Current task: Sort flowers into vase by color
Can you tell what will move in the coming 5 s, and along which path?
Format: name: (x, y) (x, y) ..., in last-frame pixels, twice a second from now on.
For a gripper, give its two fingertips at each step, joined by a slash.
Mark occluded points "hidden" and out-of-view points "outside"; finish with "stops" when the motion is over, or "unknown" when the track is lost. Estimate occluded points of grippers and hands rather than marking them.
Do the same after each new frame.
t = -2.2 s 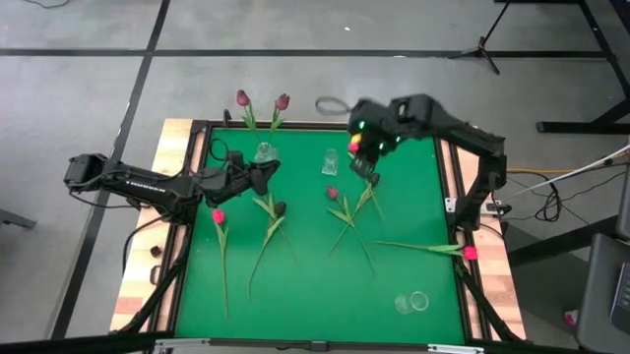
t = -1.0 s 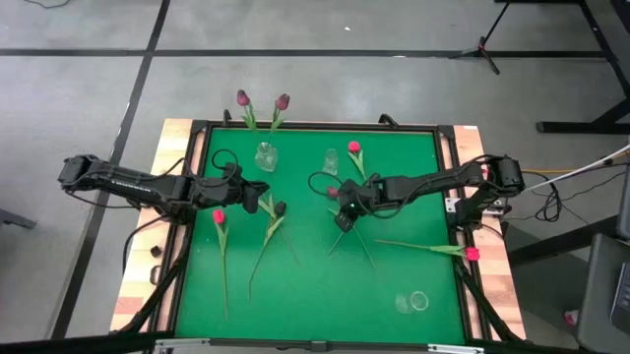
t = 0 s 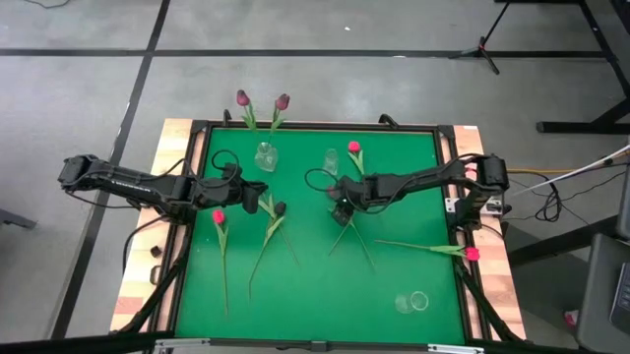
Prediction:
purple tulip: (350, 225) (352, 223) (352, 217) (325, 188) (300, 164) (281, 149) (277, 154) (276, 156) (276, 156) (270, 149) (263, 139)
black tulip: (355, 212) (355, 212) (357, 205) (348, 200) (343, 206) (341, 215) stops
robot's left gripper: (265, 185)/(268, 187) (265, 185)/(268, 187) (265, 185)/(268, 187) (268, 184)/(271, 186) (273, 168)/(274, 172) (272, 163)/(273, 167) (275, 166)/(275, 171) (279, 170)/(279, 174) (279, 166)/(279, 167) (279, 165)/(279, 165) (271, 151)/(271, 151)
robot's right gripper: (339, 206)/(347, 196) (340, 205)/(345, 199) (337, 200)/(337, 200) (307, 173)/(307, 173) (281, 137)/(281, 137) (269, 130)/(269, 130) (263, 131)/(263, 131) (262, 133)/(262, 133) (262, 134)/(262, 133) (261, 137)/(261, 136) (262, 141)/(264, 135)

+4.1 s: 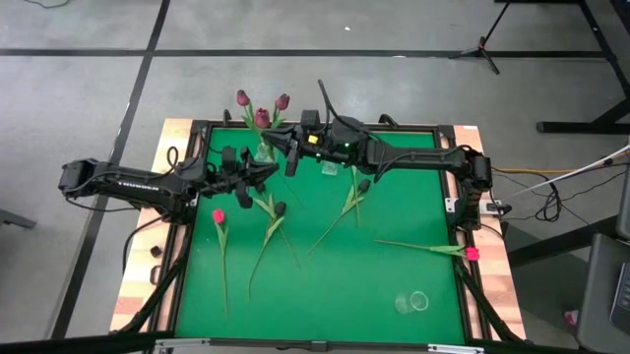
purple tulip: (276, 156) (268, 146) (261, 136) (253, 126) (254, 124) (256, 124) (263, 127) (269, 131) stops
robot's left gripper: (279, 166)/(279, 166) (279, 164)/(279, 164) (266, 145)/(266, 145) (254, 134)/(254, 134) (248, 130)/(248, 130) (255, 129)/(255, 129) (258, 132)/(259, 133) (258, 134)/(263, 139) (253, 131)/(261, 136) (242, 127)/(250, 131) (247, 132)/(253, 134)
robot's right gripper: (261, 134)/(262, 134) (261, 138)/(261, 137) (262, 140)/(265, 133) (280, 119)/(283, 112) (281, 124)/(285, 117) (282, 127)/(286, 120) (282, 129)/(285, 122) (281, 136)/(284, 129) (285, 137)/(288, 130) (299, 128)/(302, 121) (343, 146)/(349, 141)

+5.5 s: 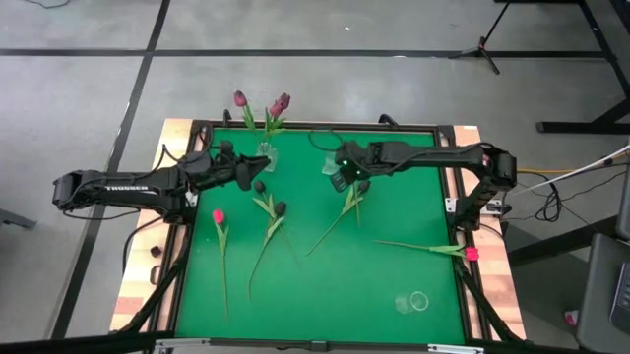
pink tulip: (355, 182) (355, 182) (356, 182) (356, 182) (356, 182) (355, 176) (354, 183) (354, 183) (353, 182) (354, 181) (353, 168)
robot's right gripper: (344, 175)/(350, 171) (352, 181)/(361, 176) (351, 177)/(362, 173) (354, 181)/(360, 178) (356, 181)/(356, 181) (353, 170)/(353, 170) (357, 166)/(357, 166) (349, 177)/(358, 173) (346, 183)/(354, 179) (352, 183)/(353, 182) (351, 167)/(352, 167)

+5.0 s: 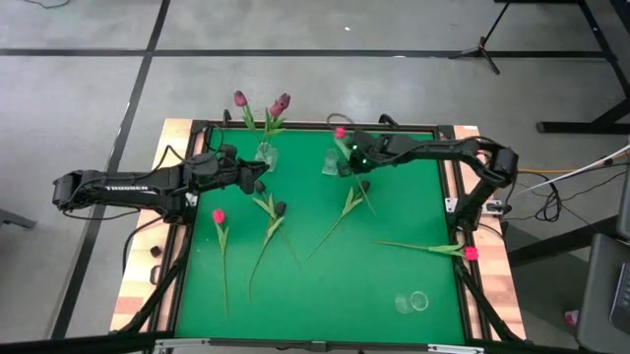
pink tulip: (353, 168) (350, 137) (347, 106) (344, 104) (340, 109) (335, 115) (331, 121) (328, 129) stops
robot's right gripper: (351, 167)/(352, 167) (330, 106)/(331, 106) (335, 103)/(335, 103) (338, 108)/(338, 108) (335, 113)/(335, 112) (330, 119)/(330, 119) (328, 123)/(328, 123) (324, 132)/(327, 128) (329, 144)/(334, 136) (367, 180)/(372, 173) (404, 235)/(411, 225)

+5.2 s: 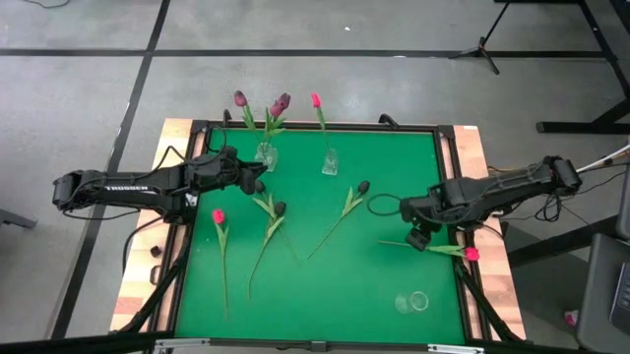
pink tulip: (430, 249) (430, 249) (430, 249) (430, 249) (431, 249) (429, 246) (410, 223) (396, 173) (394, 130) (383, 124) (373, 119)
robot's right gripper: (417, 242)/(425, 232) (424, 243)/(432, 233) (425, 250)/(433, 240) (426, 253)/(434, 242) (433, 253)/(436, 248) (433, 246)/(433, 245) (398, 220)/(399, 219) (385, 167)/(385, 166) (394, 119)/(394, 118) (388, 107)/(388, 107) (377, 112)/(377, 112)

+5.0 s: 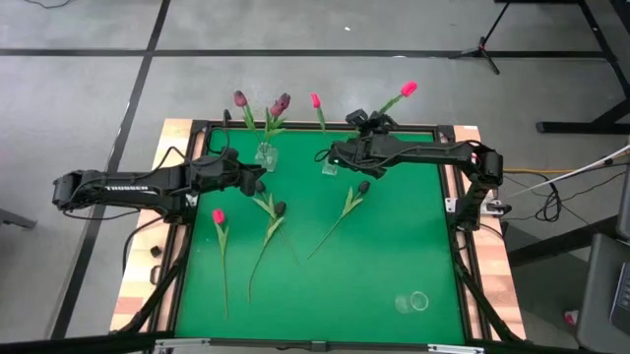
pink tulip: (373, 119) (369, 126) (357, 140) (340, 160) (327, 176) (325, 179) (324, 182) (321, 187) (314, 196) (311, 199) (311, 200)
robot's left gripper: (262, 167)/(267, 170) (270, 162)/(272, 165) (271, 170)/(267, 170) (288, 190)/(284, 191) (303, 205)/(299, 205) (314, 212)/(311, 214) (307, 206)/(302, 208) (315, 203)/(312, 204) (312, 217)/(308, 218) stops
robot's right gripper: (377, 112)/(377, 112) (377, 113)/(377, 112) (354, 140)/(354, 140) (331, 153)/(331, 153) (328, 167)/(328, 167) (325, 167)/(325, 167) (327, 171)/(326, 171) (321, 178)/(321, 177) (312, 187)/(311, 187) (309, 190)/(309, 190) (308, 191)/(308, 191)

